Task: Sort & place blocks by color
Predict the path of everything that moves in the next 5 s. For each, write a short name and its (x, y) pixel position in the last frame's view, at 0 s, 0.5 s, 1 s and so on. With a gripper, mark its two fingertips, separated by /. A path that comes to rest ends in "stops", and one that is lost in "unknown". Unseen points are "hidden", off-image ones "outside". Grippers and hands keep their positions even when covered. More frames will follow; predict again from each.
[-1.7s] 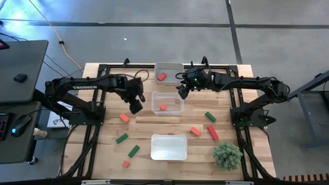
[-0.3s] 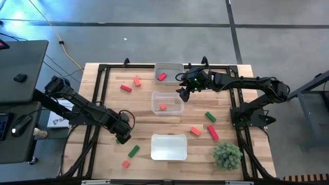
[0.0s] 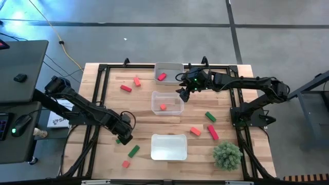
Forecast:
green rectangular block: (122, 138) (122, 138) hidden hidden hidden hidden hidden hidden hidden (151, 130) (155, 125)
robot's left gripper: (121, 132)/(124, 136) (121, 133)/(123, 137) (122, 134)/(124, 139) (122, 135)/(125, 140) (117, 140)/(119, 145) (118, 140)/(119, 143) (123, 139)/(123, 141) (133, 135)/(134, 137) (142, 132)/(142, 134) (148, 129)/(148, 131) (153, 123)/(153, 126)
robot's right gripper: (176, 91)/(179, 86) (176, 91)/(179, 86) (176, 91)/(179, 86) (176, 91)/(179, 86) (176, 91)/(179, 86) (176, 91)/(179, 86) (175, 94)/(178, 89) (169, 103)/(171, 99) (167, 110)/(170, 108) (168, 115)/(172, 114) (169, 120)/(173, 119)

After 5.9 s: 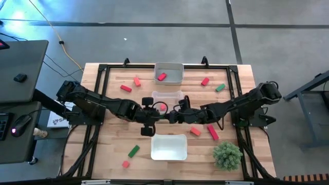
green rectangular block: (162, 117) (163, 116) (164, 116) (164, 117) (166, 128) (168, 139) (167, 146) (168, 147) (169, 149) (170, 152) (166, 154)
robot's left gripper: (157, 115)/(157, 118) (159, 113)/(159, 116) (159, 112)/(159, 116) (158, 112)/(159, 116) (158, 114)/(158, 119) (155, 113)/(156, 118) (145, 107)/(146, 112) (139, 106)/(141, 111) stops
robot's right gripper: (163, 115)/(167, 114) (164, 114)/(167, 113) (165, 113)/(166, 113) (167, 117)/(168, 116) (170, 128)/(171, 128) (172, 138)/(173, 137) (169, 146)/(170, 145) (170, 148)/(171, 147) (170, 149)/(172, 147) (170, 148)/(172, 146) (172, 132)/(174, 131)

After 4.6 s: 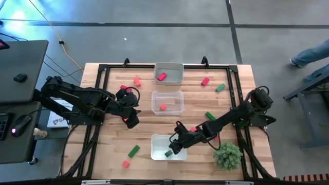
robot's left gripper: (139, 106)/(141, 111) (139, 105)/(141, 110) (139, 100)/(142, 105) (139, 91)/(142, 95) (137, 82)/(140, 85) (135, 74)/(138, 78) (137, 69)/(139, 74) stops
robot's right gripper: (169, 146)/(171, 144) (173, 128)/(175, 126) (177, 105)/(179, 102) (184, 91)/(188, 87) (195, 76)/(201, 75) (200, 70)/(207, 72) (202, 77)/(208, 80) (201, 80)/(208, 83) (200, 81)/(206, 84) (202, 83)/(205, 84) (199, 85)/(202, 86)

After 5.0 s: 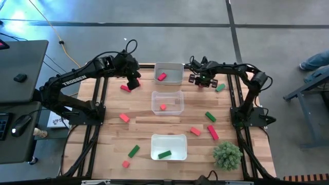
red rectangular block: (202, 83) (199, 83) (192, 76) (184, 69) (182, 52) (175, 51) (169, 66) (172, 69) (173, 72) (174, 74) (172, 76)
robot's left gripper: (137, 69)/(139, 74) (137, 70)/(140, 74) (140, 73)/(144, 76) (147, 67)/(150, 69) (150, 64)/(153, 65) (147, 74)/(150, 77) (140, 81)/(143, 83) (134, 90)/(138, 93) (131, 100)/(134, 103) (128, 107)/(130, 110) (128, 110)/(130, 113)
robot's right gripper: (199, 85)/(202, 86) (195, 86)/(198, 86) (190, 80)/(193, 79) (182, 73)/(185, 72) (181, 56)/(184, 54) (174, 57)/(176, 54) (169, 71)/(171, 68) (172, 74)/(174, 72) (173, 76)/(175, 75) stops

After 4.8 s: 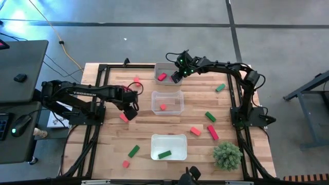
orange rectangular block: (124, 118) (124, 118) (124, 118) (124, 118) hidden hidden hidden hidden (132, 118) (145, 105) (155, 95)
robot's left gripper: (128, 109)/(130, 112) (126, 110)/(129, 114) (125, 109)/(126, 116) (125, 113)/(121, 119) (121, 113)/(117, 119) (124, 113)/(119, 119) (125, 114)/(121, 119) (124, 115)/(122, 118) (130, 112)/(129, 115) (144, 103)/(144, 106) (153, 94)/(154, 97)
robot's right gripper: (174, 77)/(177, 74) (173, 76)/(176, 73) (168, 69)/(171, 66) (164, 66)/(168, 63) (163, 70)/(167, 68) (163, 70)/(167, 68) (163, 69)/(167, 67) (163, 70)/(167, 68) (163, 69)/(167, 67) (169, 59)/(173, 56) (179, 52)/(183, 49)

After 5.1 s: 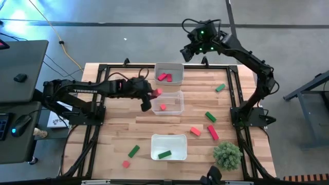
orange rectangular block: (156, 93) (163, 90) (164, 93) (164, 97) (164, 99) stops
robot's left gripper: (156, 92)/(157, 96) (162, 90)/(163, 93) (163, 95)/(164, 98) (162, 99)/(163, 102) (162, 99)/(162, 103) (162, 97)/(162, 102) (162, 91)/(163, 96) (160, 86)/(161, 92) stops
robot's right gripper: (181, 52)/(184, 49) (183, 51)/(187, 48) (184, 50)/(188, 48) (185, 56)/(190, 54) (186, 66)/(191, 65) (193, 78)/(198, 75) (196, 93)/(201, 89) (201, 109)/(205, 105) (207, 117)/(210, 113) (211, 117)/(215, 113) (213, 117)/(217, 113)

